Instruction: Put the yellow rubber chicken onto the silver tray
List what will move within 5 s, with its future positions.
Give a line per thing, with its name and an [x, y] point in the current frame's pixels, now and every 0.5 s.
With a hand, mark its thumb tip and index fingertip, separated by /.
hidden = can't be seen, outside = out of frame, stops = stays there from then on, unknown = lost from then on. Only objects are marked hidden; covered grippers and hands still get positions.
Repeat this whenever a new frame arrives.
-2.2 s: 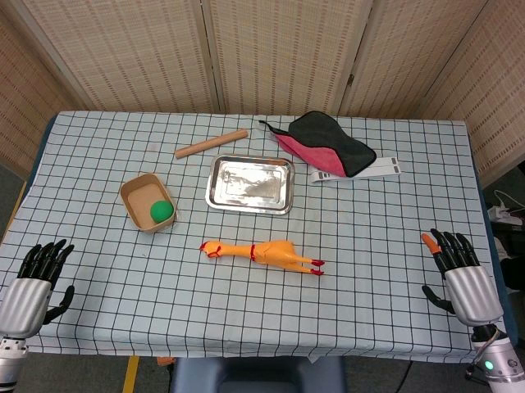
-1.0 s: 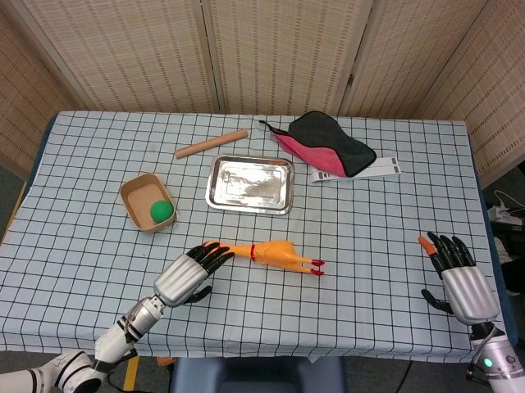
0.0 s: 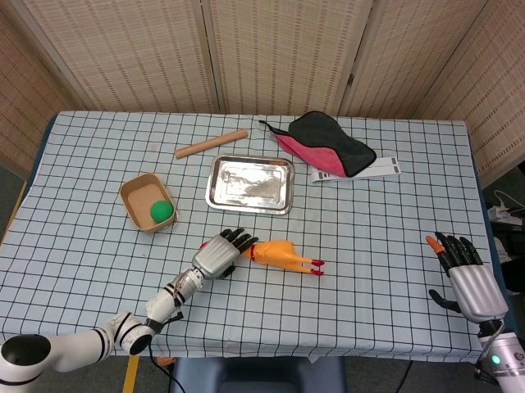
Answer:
yellow rubber chicken: [265, 254] [265, 258] [267, 266] [264, 275] [261, 277] [260, 277] [259, 277] [260, 280] [261, 284] [258, 280] [261, 285]
left robot hand: [234, 267]/[258, 239] [239, 261]/[251, 245] [239, 265]/[249, 252] [234, 275]/[243, 262] [229, 277]/[239, 264] [227, 278]/[237, 264] [226, 280]/[236, 265] [229, 286]/[239, 270] [226, 287]/[236, 272] [221, 283]/[231, 269] [223, 290]/[234, 275]
right robot hand: [431, 291]/[427, 237] [431, 291]/[428, 238] [427, 294]/[423, 240] [402, 301]/[392, 247] [343, 320]/[317, 267] [308, 312]/[281, 260] [282, 299]/[260, 251] [275, 295]/[255, 263] [277, 302]/[257, 266] [283, 312]/[255, 256] [276, 302]/[255, 267]

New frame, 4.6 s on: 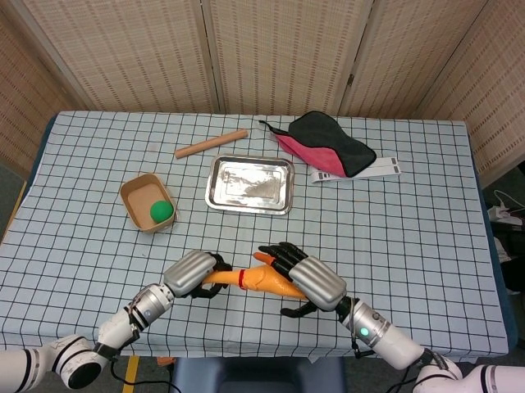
yellow rubber chicken: [259, 281] [262, 286] [261, 278] [260, 269] [266, 242] [265, 202] [267, 186] [269, 195] [261, 201] [256, 196] [253, 194]
left robot hand: [221, 284]/[231, 269] [224, 291]/[235, 277] [218, 283]/[229, 268] [212, 274]/[222, 258] [218, 252]/[226, 236] [223, 218]/[229, 201] [231, 204]/[235, 186] [231, 201]/[240, 166] [221, 208]/[234, 172] [215, 213]/[229, 180] [221, 219]/[239, 183]
right robot hand: [282, 311]/[254, 255] [274, 300]/[255, 270] [283, 309]/[259, 262] [298, 312]/[272, 250] [366, 304]/[351, 246] [397, 305]/[387, 248] [406, 299]/[401, 242] [409, 305]/[403, 246] [409, 310]/[404, 250] [411, 314]/[405, 254] [410, 315]/[404, 256]

